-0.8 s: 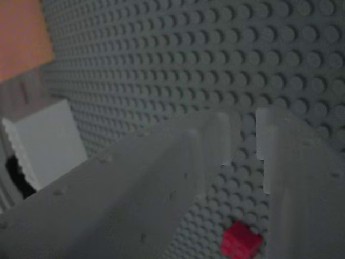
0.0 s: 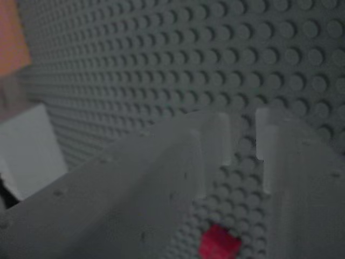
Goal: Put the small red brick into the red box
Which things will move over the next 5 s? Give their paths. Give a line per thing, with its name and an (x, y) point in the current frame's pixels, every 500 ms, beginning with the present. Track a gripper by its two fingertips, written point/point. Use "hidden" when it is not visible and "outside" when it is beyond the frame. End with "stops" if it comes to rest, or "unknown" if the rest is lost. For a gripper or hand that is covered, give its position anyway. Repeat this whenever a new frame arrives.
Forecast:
small red brick: (219, 245) (177, 154) (166, 112) (175, 105) (186, 99) (205, 104) (217, 107) (217, 107) (218, 102) (220, 85) (229, 39)
gripper: (237, 121)/(260, 119) (159, 116)/(260, 119) (124, 115)/(260, 118) (118, 115)/(260, 118) (119, 116)/(260, 118) (155, 117)/(260, 118) (177, 118)/(260, 119) (177, 118)/(260, 119) (173, 117)/(260, 118) (177, 117)/(260, 118) (214, 119)/(260, 118)

